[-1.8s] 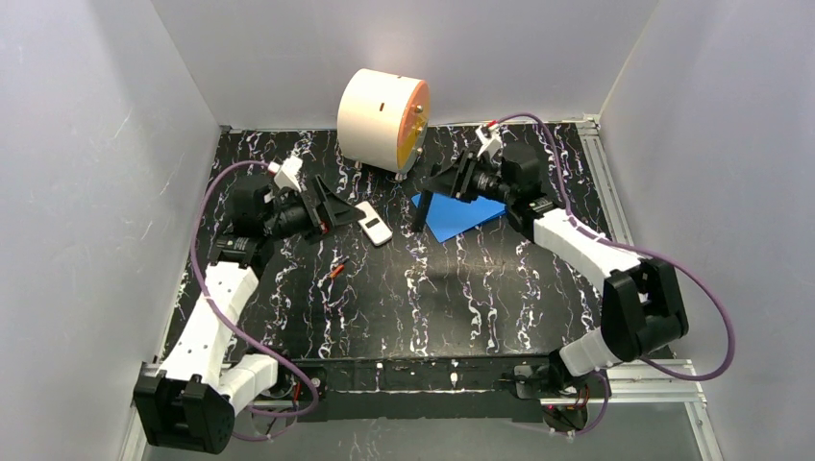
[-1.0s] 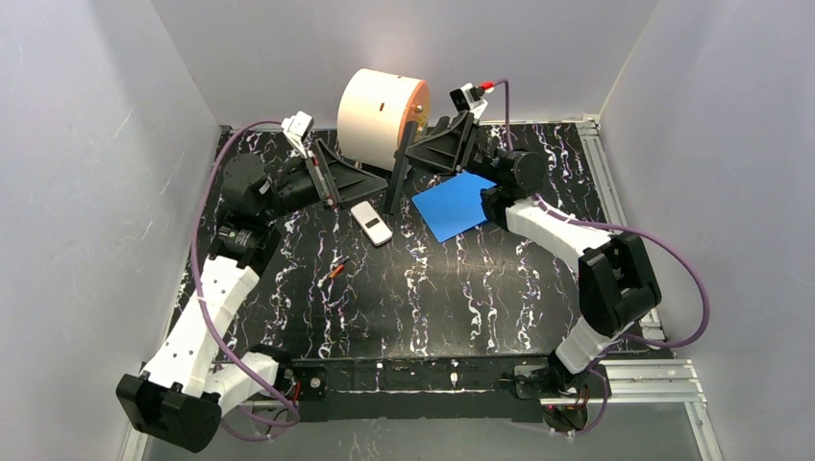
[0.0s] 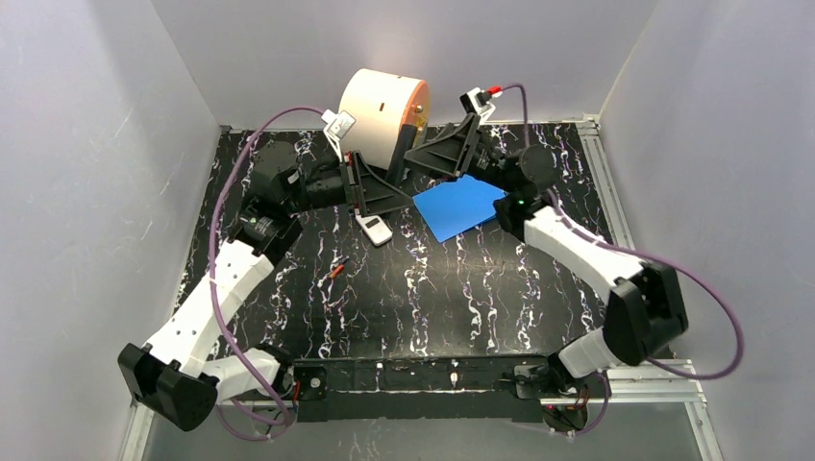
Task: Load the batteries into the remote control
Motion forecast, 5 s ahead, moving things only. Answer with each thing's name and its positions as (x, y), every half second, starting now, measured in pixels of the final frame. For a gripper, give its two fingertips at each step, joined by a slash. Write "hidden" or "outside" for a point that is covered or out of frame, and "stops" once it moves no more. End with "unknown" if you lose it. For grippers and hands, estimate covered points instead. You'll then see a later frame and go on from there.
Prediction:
black remote control: (396, 168) (389, 179) (387, 188) (393, 182) (409, 130) (393, 132) (389, 139) (394, 150) (396, 156) (388, 156) (377, 153)
robot's left gripper: (410, 201)/(412, 202) (387, 207)/(394, 213) (378, 218)/(385, 226) (365, 206)/(392, 222) (381, 168)/(393, 155) (380, 132)/(383, 126) (383, 123)/(383, 122) (390, 136)/(390, 135) (396, 150)/(396, 149) (393, 147)/(393, 146) (376, 144)/(375, 143)
robot's right gripper: (407, 152)/(397, 156) (408, 140)/(419, 146) (386, 175)/(393, 180) (397, 170)/(398, 172) (430, 120)/(430, 122) (401, 127)/(401, 130) (403, 128)/(402, 132) (423, 138)/(424, 149) (405, 166)/(405, 176) (408, 163)/(407, 166) (419, 168)/(418, 171)

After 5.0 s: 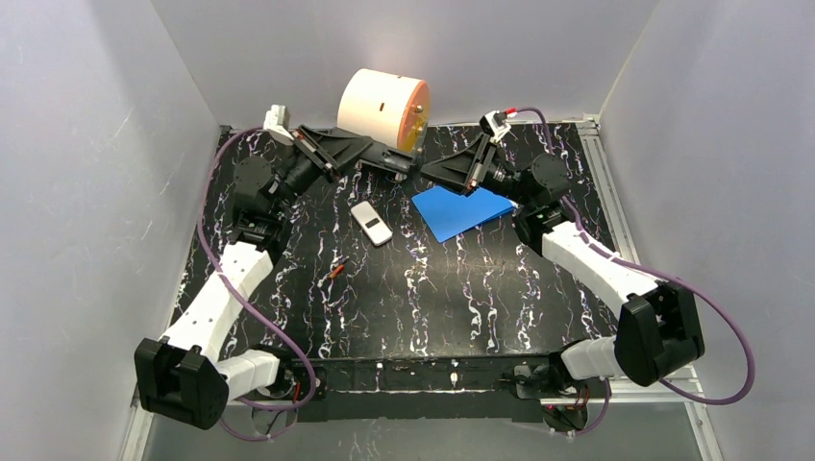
black remote control: (376, 153) (371, 161) (354, 188) (337, 207) (320, 225) (336, 235) (352, 237) (367, 230) (373, 215) (373, 202) (365, 178)
black battery cover: (402, 164) (390, 272) (359, 276) (353, 276) stops
robot's left gripper: (371, 141)/(371, 139) (370, 147)/(369, 146) (362, 184)/(363, 183) (314, 208)/(316, 207) (308, 217)/(311, 217) (350, 228)/(352, 229) (351, 228)/(353, 229) (373, 222)/(373, 223) (379, 207)/(380, 208) (375, 182)/(379, 185) (375, 166)/(375, 166)
robot's right gripper: (421, 167)/(420, 170) (419, 171)/(418, 178) (423, 213)/(430, 216) (377, 255)/(393, 248) (347, 256)/(363, 245) (350, 254)/(365, 248) (347, 255)/(360, 248) (404, 196)/(409, 187) (392, 219)/(389, 209) (374, 216)/(373, 215) (366, 194)/(365, 193)

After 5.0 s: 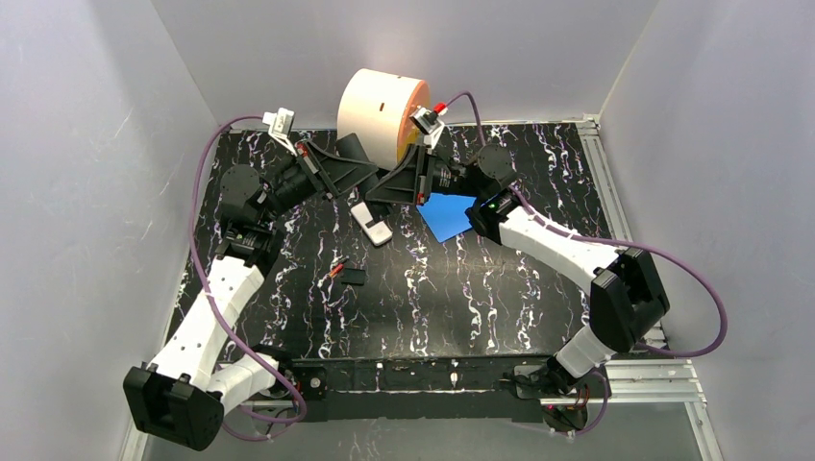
black remote control: (364, 176) (363, 178) (317, 209) (271, 240) (254, 259) (247, 272) (248, 273) stops
robot's left gripper: (375, 166)/(375, 166) (373, 163)/(373, 163) (339, 176)/(340, 175) (268, 222)/(271, 221) (251, 242)/(254, 241) (243, 257)/(246, 255) (245, 258)/(248, 257) (247, 258)/(250, 257) stops
robot's right gripper: (366, 194)/(365, 193) (366, 197)/(365, 196) (370, 209)/(378, 201) (334, 251)/(352, 240) (327, 276)/(351, 267) (328, 275)/(354, 266) (325, 270)/(349, 262) (326, 270)/(348, 261) (335, 269)/(345, 265) (357, 275)/(362, 273) (340, 274)/(361, 262)

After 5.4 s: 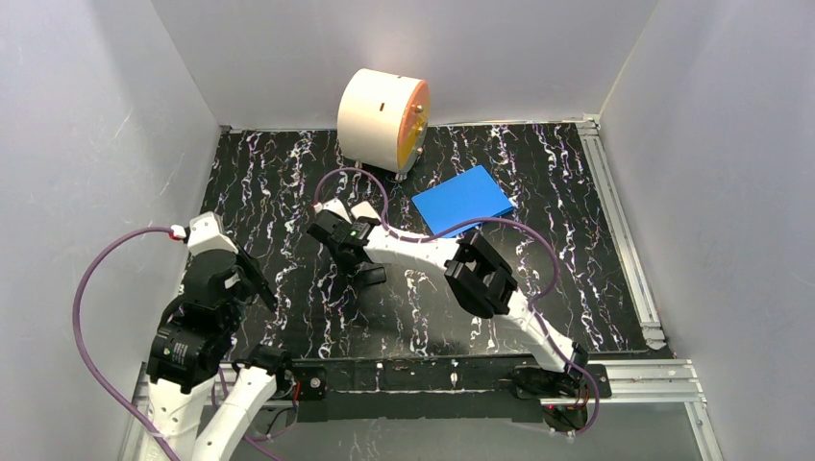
black remote control: (253, 276) (266, 269) (327, 241) (361, 194) (369, 165) (371, 153) (369, 150) (369, 148) stops
red and orange battery: hidden hidden hidden (395, 166) (381, 169) (383, 175) (381, 174) (381, 171) (383, 171) hidden hidden
robot's left gripper: (253, 261)/(255, 260) (260, 255)/(263, 254) (334, 230)/(336, 230) (372, 180)/(373, 180) (378, 153)/(379, 152) (381, 142)/(381, 141) (381, 138)/(381, 137) (381, 136)/(381, 135) (379, 131)/(379, 130) (376, 124)/(376, 123) (376, 124)/(376, 123)
robot's right gripper: (344, 263)/(353, 258) (348, 262)/(351, 260) (395, 211)/(399, 210) (393, 164)/(396, 164) (380, 166)/(383, 164) (382, 173)/(387, 171) (376, 175)/(387, 170) (372, 173)/(389, 166) (391, 150)/(424, 146) (374, 153)/(399, 162) (367, 147)/(383, 159)

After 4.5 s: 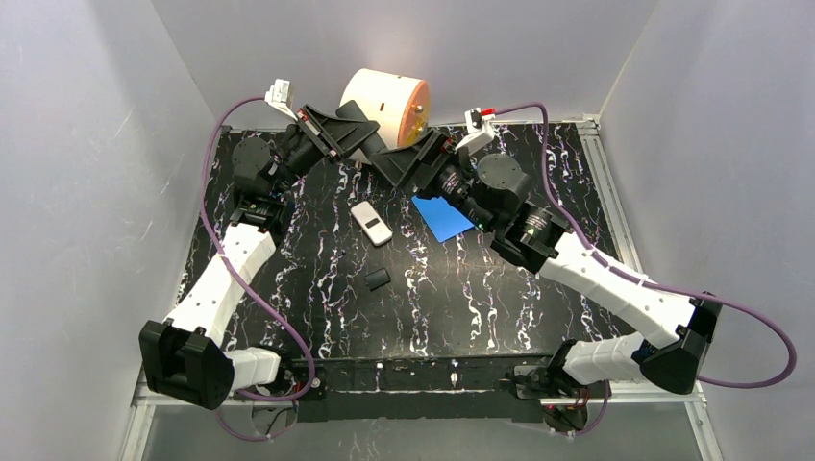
black remote control: (369, 143) (369, 143) (369, 143) (367, 144) (365, 144) (365, 145) (366, 143) (366, 141) (361, 137) (358, 146) (340, 157)
red and orange battery: hidden hidden hidden hidden (381, 169) (382, 169) (382, 166) (381, 163) (376, 161) (372, 167) (354, 180)
robot's left gripper: (376, 124)/(376, 123) (376, 124)/(376, 123) (376, 124)/(375, 123) (374, 127)/(374, 126) (373, 126)/(373, 125) (372, 126)/(372, 125) (373, 124)/(373, 123) (372, 122)/(372, 121) (366, 117)/(366, 116) (364, 125)/(364, 124) (355, 141)/(356, 140)
robot's right gripper: (374, 153)/(398, 162) (366, 148)/(381, 160) (366, 153)/(372, 162) (369, 155)/(371, 160) (366, 149)/(373, 164) (385, 155)/(389, 164) (394, 161)/(403, 166) (391, 160)/(399, 161) (382, 160)/(389, 159) (391, 158)/(408, 160) (421, 141)/(446, 148)

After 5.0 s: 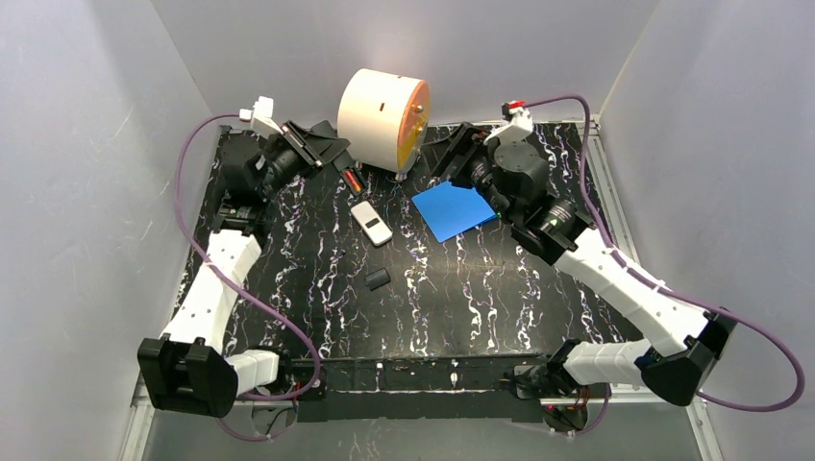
black remote control: (339, 158) (283, 192) (256, 223) (239, 248) (241, 250) (243, 252) (247, 251) (249, 251) (253, 249) (265, 244) (307, 224)
red and orange battery: (353, 181) (300, 212) (274, 241) (258, 264) (260, 269) (263, 271) (267, 269) (270, 269) (273, 268) (284, 264) (318, 246)
robot's left gripper: (345, 142)/(346, 141) (283, 178)/(286, 177) (243, 211)/(245, 209) (227, 233)/(230, 231) (236, 235)/(238, 233) (239, 235)/(242, 233) (244, 233)/(246, 231) (248, 233)/(250, 232) (251, 233)/(254, 232) (264, 227)/(266, 225) (327, 199)/(329, 199)
robot's right gripper: (423, 145)/(450, 152) (374, 189)/(400, 190) (315, 230)/(345, 230) (311, 250)/(341, 242) (323, 249)/(351, 241) (337, 253)/(351, 249) (342, 254)/(356, 251) (350, 255)/(357, 255) (354, 258)/(357, 257) (353, 256)/(355, 256) (409, 237)/(412, 236)

